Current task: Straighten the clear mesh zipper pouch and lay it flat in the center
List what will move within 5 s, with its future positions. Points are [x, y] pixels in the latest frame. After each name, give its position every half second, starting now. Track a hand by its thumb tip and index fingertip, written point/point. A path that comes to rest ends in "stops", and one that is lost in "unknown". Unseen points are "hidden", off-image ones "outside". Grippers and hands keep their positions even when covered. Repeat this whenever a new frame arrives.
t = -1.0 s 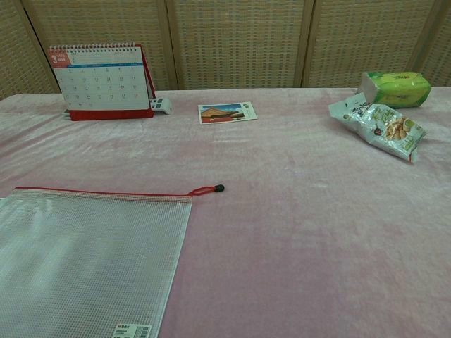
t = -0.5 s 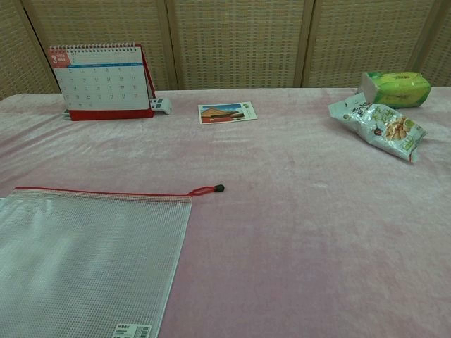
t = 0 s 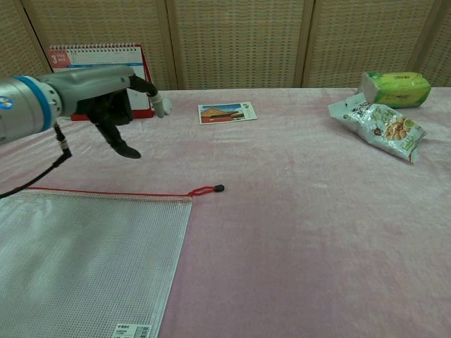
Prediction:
clear mesh zipper pouch: [73, 266] [73, 266] [73, 266] [73, 266] [73, 266] [73, 266] [103, 249] [138, 226] [153, 218] [168, 218] [182, 219]
left robot hand: [138, 156]/[161, 115] [213, 175]/[221, 160] [210, 182]/[216, 172] [210, 191]/[215, 181] [208, 194]/[213, 186] [210, 187]/[214, 181] [223, 143]/[225, 139] [231, 94]/[233, 88] [240, 79]/[242, 72] [256, 79]/[258, 72] [273, 83]/[274, 76]
right robot hand: outside outside outside outside outside outside outside [415, 168]/[380, 130] [341, 160]/[318, 130] [290, 153]/[280, 132] [269, 141]/[267, 125]

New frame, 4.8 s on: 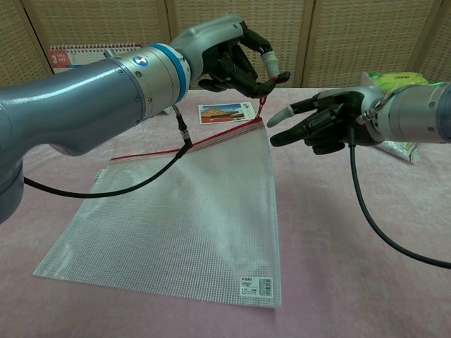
clear mesh zipper pouch: [180, 220] [185, 218] [188, 217] [191, 216] [197, 211] [211, 195] [232, 168] [251, 144] [254, 142] [241, 175] [235, 191]
left robot hand: [273, 84]/[273, 77] [275, 80]/[275, 73] [277, 79]/[278, 72] [281, 81]/[281, 75] [264, 85]/[264, 78] [233, 92]/[234, 85] [186, 91]/[186, 85] [137, 87]/[137, 81] [117, 87]/[118, 81] [107, 90]/[111, 50] [49, 80]/[48, 1]
right robot hand: [272, 142]/[268, 125] [262, 140]/[265, 125] [256, 137]/[262, 124] [257, 134]/[263, 125] [260, 128]/[266, 119] [263, 108]/[269, 99] [290, 81]/[296, 74] [322, 59]/[330, 55] [332, 62]/[339, 58] [345, 86]/[348, 59] [408, 104]/[397, 28]

